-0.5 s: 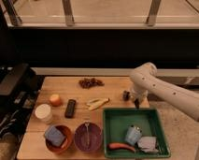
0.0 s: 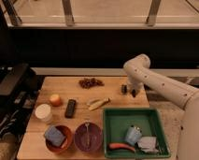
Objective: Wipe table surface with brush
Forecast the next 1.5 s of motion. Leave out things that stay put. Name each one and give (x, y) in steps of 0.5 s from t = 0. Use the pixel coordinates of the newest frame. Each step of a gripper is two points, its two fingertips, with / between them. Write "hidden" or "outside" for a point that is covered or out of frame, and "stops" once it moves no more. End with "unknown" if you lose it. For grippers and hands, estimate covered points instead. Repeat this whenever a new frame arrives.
robot's right gripper: (134, 94)/(133, 94) (125, 95)/(123, 95) (130, 103)/(129, 103) (139, 102)/(138, 102)

